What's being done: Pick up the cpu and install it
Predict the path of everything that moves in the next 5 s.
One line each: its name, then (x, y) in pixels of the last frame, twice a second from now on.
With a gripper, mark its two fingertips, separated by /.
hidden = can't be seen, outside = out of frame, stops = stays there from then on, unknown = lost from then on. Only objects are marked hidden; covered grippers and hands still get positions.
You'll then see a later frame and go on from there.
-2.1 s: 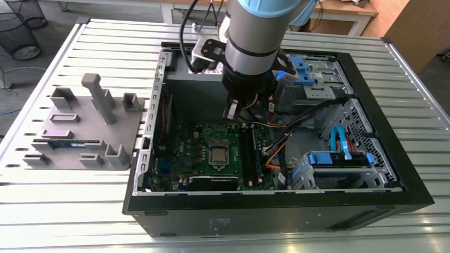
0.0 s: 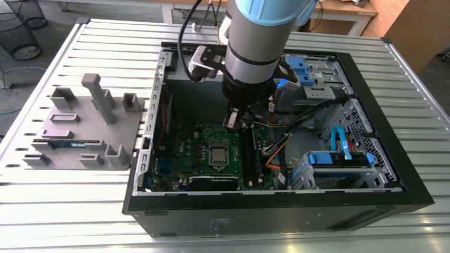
metal CPU socket lever: (229, 134) (229, 136) (229, 138) (229, 139) (229, 141) (229, 142) stops
gripper: (235, 125)/(235, 126) (235, 130)/(235, 130) (236, 136)/(236, 136) (236, 141)/(236, 142) (236, 142)/(236, 142) stops

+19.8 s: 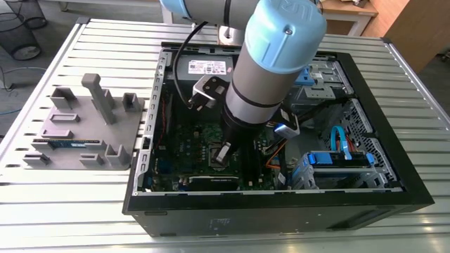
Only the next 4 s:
gripper: (228, 158)/(228, 158) (229, 157)/(228, 157) (229, 155)/(229, 156) (229, 153)/(229, 154) (229, 151)/(229, 151) (229, 148)/(229, 148) (229, 146)/(229, 146) stops

